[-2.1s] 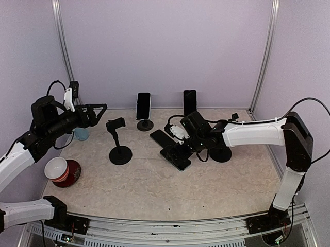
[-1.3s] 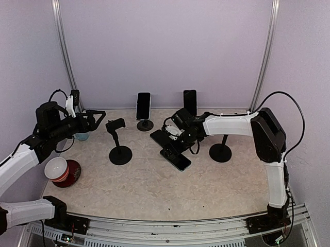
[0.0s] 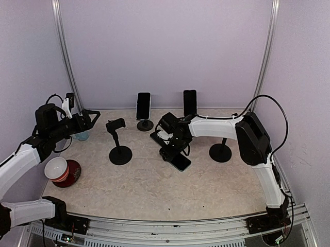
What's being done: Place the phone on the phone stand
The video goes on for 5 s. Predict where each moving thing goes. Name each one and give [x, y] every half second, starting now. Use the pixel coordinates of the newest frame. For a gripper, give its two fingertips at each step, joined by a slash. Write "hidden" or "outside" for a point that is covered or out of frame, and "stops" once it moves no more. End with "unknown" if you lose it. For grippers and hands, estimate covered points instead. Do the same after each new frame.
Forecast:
black phone with teal edge: [175, 158] [179, 158] [174, 145] [169, 134] [167, 137] [165, 139] [164, 139] [162, 143] [160, 146] [158, 147] [157, 148]
robot's left gripper: [86, 118]/[99, 113] [86, 118]/[99, 114] [93, 120]/[106, 118] [111, 119]/[122, 123] [120, 125]/[134, 131] [138, 147]/[155, 154] [146, 155]/[163, 161] [151, 157]/[164, 161] [155, 157]/[161, 159] [159, 158]/[160, 159] [155, 158]/[156, 158]
robot's right gripper: [165, 160]/[175, 151] [167, 157]/[177, 148] [154, 139]/[165, 130] [157, 126]/[169, 120] [155, 121]/[168, 117] [155, 130]/[169, 127] [155, 129]/[169, 127] [151, 137]/[166, 134] [149, 140]/[164, 137] [149, 140]/[165, 137] [150, 134]/[171, 127]

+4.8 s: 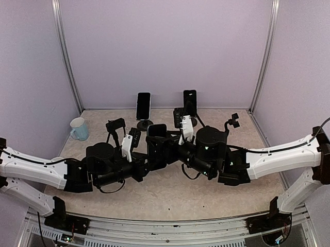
black phone with teal edge: [157, 147] [157, 150] [157, 160] [158, 163] [160, 165] [160, 165] [160, 164] [162, 163] [165, 161] [168, 161] [171, 163]
robot's left gripper: [157, 158]/[158, 158] [156, 160]/[157, 161] [155, 171]/[156, 172] [155, 174]/[156, 176] [157, 177]/[158, 178] [158, 177]/[159, 179] [158, 175]/[158, 176] [152, 167]/[153, 172] [134, 149]/[141, 165] [120, 136]/[134, 147] [96, 122]/[112, 125]
robot's right gripper: [146, 139]/[166, 134] [151, 135]/[171, 124] [158, 141]/[171, 125] [154, 156]/[158, 141] [150, 161]/[149, 150] [149, 158]/[148, 153] [147, 152]/[146, 151] [146, 152]/[145, 151] [150, 149]/[150, 148] [157, 149]/[157, 148] [162, 151]/[162, 150]

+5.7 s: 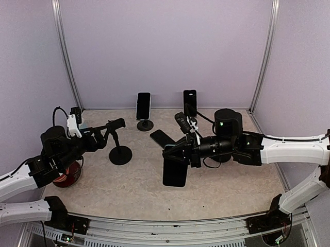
black clamp phone stand with round base: [119, 143] [119, 143] [119, 143] [119, 143] [119, 143] [119, 143] [119, 143] [120, 144] [123, 147] [127, 151] [132, 159]
robot's left gripper: [92, 129]/[109, 127] [94, 129]/[109, 128] [100, 128]/[112, 129] [101, 127]/[111, 128] [102, 127]/[110, 129] [106, 128]/[111, 130] [107, 127]/[112, 129] [108, 127]/[111, 128] [109, 127]/[112, 128] [116, 131]/[118, 133] [120, 135]/[122, 137]

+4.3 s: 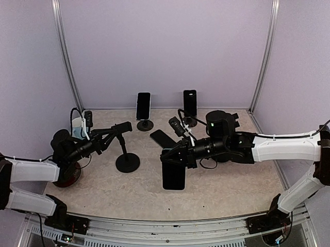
black phone with teal edge: [174, 169] [173, 169] [173, 169] [172, 171] [169, 174] [157, 177] [147, 181] [143, 182] stops
black clamp phone stand with round base: [125, 149] [131, 156] [136, 164] [139, 168] [142, 173] [145, 179] [147, 186] [149, 190] stops
robot's left gripper: [114, 130]/[116, 131] [120, 135]/[121, 137] [125, 143]/[126, 145] [130, 150]/[130, 153] [130, 152]/[131, 156] [132, 156]/[132, 160] [137, 164]/[136, 169] [140, 169]/[139, 174] [140, 170]/[138, 175] [138, 170]/[136, 176] [137, 171]/[136, 177]
robot's right gripper: [161, 158]/[162, 157] [161, 159]/[162, 157] [161, 158]/[161, 157] [162, 159]/[162, 158] [155, 165]/[154, 163] [142, 171]/[140, 169] [132, 175]/[131, 173] [128, 178]/[127, 176] stops

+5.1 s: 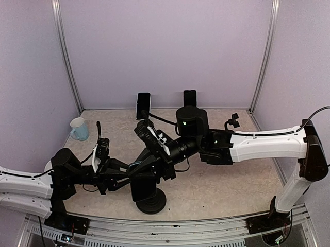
black phone with teal edge: [143, 181] [143, 179] [143, 177] [144, 176] [145, 175] [145, 174] [145, 172] [146, 170] [150, 169] [152, 169] [153, 169]
black clamp phone stand with round base: [147, 191] [147, 190] [146, 189] [147, 189] [147, 188] [147, 187] [146, 186] [141, 186] [123, 187] [118, 187] [119, 186]
robot's left gripper: [137, 171]/[136, 176] [137, 169]/[135, 174] [136, 169]/[135, 174] [135, 168]/[134, 172] [133, 167]/[133, 172] [132, 166]/[131, 171] [131, 167]/[130, 172] [131, 167]/[130, 172] [121, 155]/[120, 163] [115, 146]/[113, 157] [102, 135]/[103, 141]
robot's right gripper: [130, 175]/[129, 173] [131, 171]/[130, 169] [131, 170]/[130, 168] [133, 168]/[132, 166] [133, 167]/[133, 165] [133, 166]/[133, 164] [134, 162]/[134, 160] [132, 161]/[132, 159] [138, 160]/[138, 159] stops

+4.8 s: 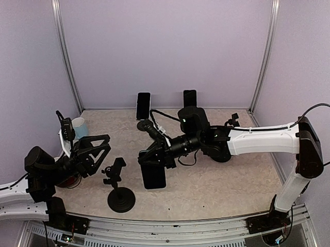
black phone with teal edge: [153, 169] [154, 170] [156, 170] [161, 170] [166, 170] [167, 170] [168, 170] stops
black clamp phone stand with round base: [119, 186] [119, 186] [119, 186] [119, 186] [119, 186] [119, 186] [119, 186] [119, 184] [119, 183] [129, 178] [141, 180]
robot's left gripper: [109, 137]/[109, 146] [102, 137]/[108, 138] [112, 144]/[122, 145] [119, 143]/[135, 146] [112, 137]/[135, 141] [105, 157]/[124, 161] [110, 161]/[120, 163] [114, 161]/[120, 162] [119, 160]/[121, 160] [123, 155]/[124, 155] [141, 133]/[141, 133]
robot's right gripper: [139, 162]/[139, 161] [140, 163]/[141, 161] [141, 163]/[142, 162] [146, 164]/[146, 163] [153, 162]/[153, 161] [154, 163]/[154, 162] [155, 162]/[155, 160] [155, 162]/[155, 160] [155, 162]/[156, 160] stops

